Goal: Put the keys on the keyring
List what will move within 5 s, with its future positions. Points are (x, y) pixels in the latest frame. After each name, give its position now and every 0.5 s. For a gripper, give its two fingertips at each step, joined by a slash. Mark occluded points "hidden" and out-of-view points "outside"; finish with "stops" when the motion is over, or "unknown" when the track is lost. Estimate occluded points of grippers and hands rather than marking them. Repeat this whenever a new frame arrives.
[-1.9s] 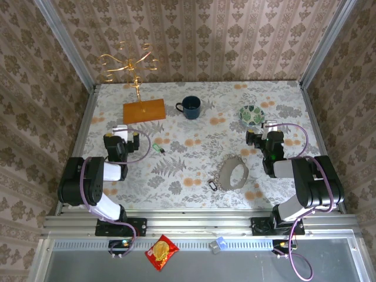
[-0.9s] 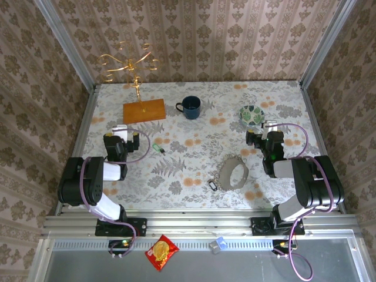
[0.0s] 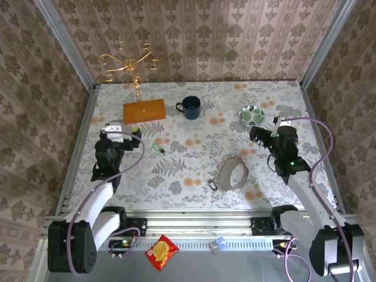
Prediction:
metal keyring plate with small rings: (232, 173) (232, 173) (232, 173) (232, 173) (233, 172) (237, 170) (242, 168) stops
robot's left gripper: (114, 126)/(135, 127) (157, 143)/(173, 149) (165, 145)/(182, 151) (164, 143)/(181, 148) (163, 143)/(180, 148) (163, 143)/(180, 148) (163, 143)/(180, 148) (166, 141)/(184, 147) (156, 137)/(176, 141) (164, 147)/(181, 152) (174, 155)/(191, 161)
robot's right gripper: (255, 127)/(272, 131) (228, 166)/(242, 166) (220, 183)/(232, 180) (212, 184)/(222, 180) (217, 181)/(223, 180) (222, 176)/(226, 175) (225, 175)/(233, 173) (239, 185)/(249, 185) (242, 188)/(252, 189) (243, 189)/(253, 190) (241, 188)/(250, 190)

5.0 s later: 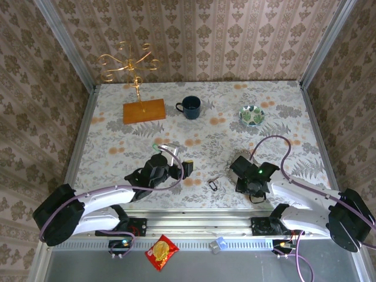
metal keyring plate with small rings: (244, 167) (244, 167) (244, 167) (244, 167) (244, 167) (244, 165) (246, 157) (237, 146) (219, 146) (202, 153) (197, 166)
robot's left gripper: (174, 155)/(191, 161) (174, 154)/(191, 160) (175, 153)/(192, 159) (176, 152)/(192, 159) (176, 152)/(192, 158) (175, 149)/(192, 155) (169, 141)/(186, 147) (159, 128)/(177, 135) (147, 119)/(164, 128) (152, 136)/(161, 144) (172, 154)/(176, 162)
robot's right gripper: (241, 188)/(250, 190) (240, 182)/(246, 184) (241, 181)/(244, 182) (241, 181)/(243, 182) (242, 181)/(243, 182) (243, 178)/(243, 178) (243, 159)/(243, 159) (238, 137)/(239, 137) (221, 126)/(221, 126) (198, 142)/(198, 142) (191, 156)/(191, 156)

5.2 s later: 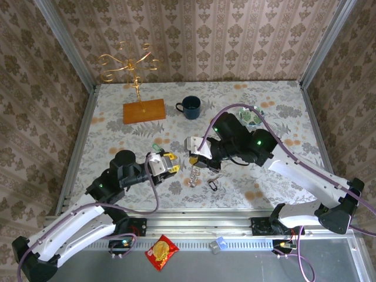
metal keyring plate with small rings: (195, 170) (194, 174) (193, 176) (193, 178) (193, 178) (193, 181) stops
robot's left gripper: (177, 158)/(179, 165) (183, 164)/(185, 171) (188, 167)/(189, 172) (188, 168)/(189, 174) (190, 172)/(191, 176) (191, 175)/(191, 176) stops
robot's right gripper: (191, 162)/(191, 161) (191, 169)/(191, 169) (189, 172)/(189, 172) (191, 172)/(191, 171) (188, 173)/(188, 173) (189, 178)/(188, 170) (200, 176)/(203, 164) (195, 181)/(198, 173) (196, 183)/(197, 178) (201, 177)/(202, 171) (197, 178)/(198, 172)

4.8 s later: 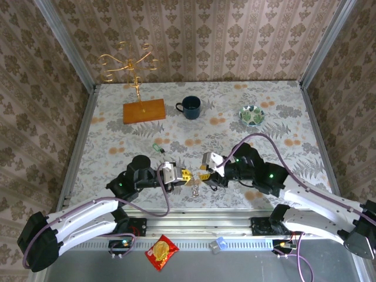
metal keyring plate with small rings: (194, 182) (194, 182) (195, 182) (193, 183) (193, 183) (194, 183) (194, 183) (194, 183) (192, 181) (190, 176) (187, 172)
robot's left gripper: (192, 176)/(192, 176) (192, 177)/(192, 177) (192, 175)/(192, 179) (190, 175)/(191, 178) (191, 178)/(191, 178) (191, 177)/(191, 177) (191, 177)/(191, 177) (191, 177)/(191, 177) (191, 176)/(191, 176) (190, 172)/(190, 172) (186, 164)/(186, 164)
robot's right gripper: (200, 176)/(201, 169) (195, 177)/(195, 172) (193, 176)/(193, 176) (192, 177)/(192, 177) (197, 178)/(197, 173) (195, 177)/(195, 171) (194, 177)/(194, 176) (193, 177)/(193, 177) (201, 176)/(203, 169) (220, 174)/(225, 173) (220, 180)/(226, 180)

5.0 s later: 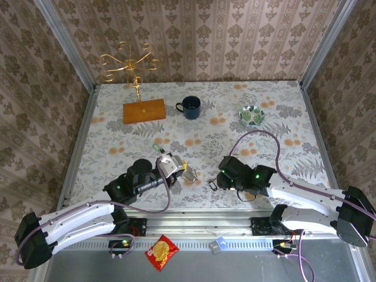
metal keyring plate with small rings: (187, 172) (187, 172) (185, 172) (179, 168) (174, 169) (167, 168) (159, 166) stops
robot's left gripper: (186, 164)/(186, 164) (184, 162)/(184, 163) (183, 162)/(183, 162) (177, 160)/(177, 160) (174, 161)/(174, 161) (163, 160)/(163, 160) (152, 157)/(152, 157) stops
robot's right gripper: (220, 180)/(226, 180) (218, 182)/(225, 182) (213, 186)/(220, 185) (211, 187)/(218, 185) (208, 183)/(216, 181) (203, 174)/(209, 167) (208, 167)/(212, 160) (210, 186)/(210, 177) (207, 188)/(206, 179) (208, 187)/(207, 180) (206, 180)/(206, 180)

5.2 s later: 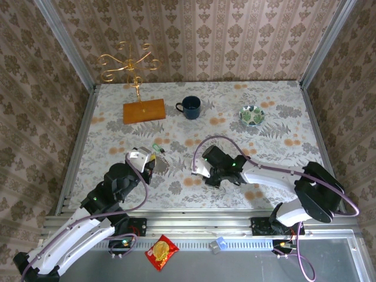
metal keyring plate with small rings: (159, 164) (166, 167) (172, 167) (178, 167) (178, 168) (178, 168) (178, 167) (181, 169) (188, 173) (195, 174) (196, 177)
key with black tag: hidden hidden hidden (223, 187) (221, 185) (220, 184) (220, 182) (215, 175) (208, 169) (210, 175) (210, 174)
robot's left gripper: (154, 155)/(154, 155) (162, 158)/(162, 158) (173, 161)/(173, 161) (173, 158)/(173, 159) (174, 158)/(174, 158) (174, 158)/(174, 158) (174, 158)/(174, 158) (177, 160)/(177, 160) (187, 164)/(187, 164) (193, 165)/(193, 165) (194, 167)/(194, 167)
robot's right gripper: (204, 176)/(204, 176) (204, 174)/(205, 173) (214, 177)/(215, 177) (223, 182)/(223, 182) (219, 178)/(220, 178) (218, 178)/(220, 178) (219, 178)/(220, 178) (216, 163)/(216, 163) (202, 162)/(203, 162) (197, 166)/(197, 166) (197, 164)/(197, 164)

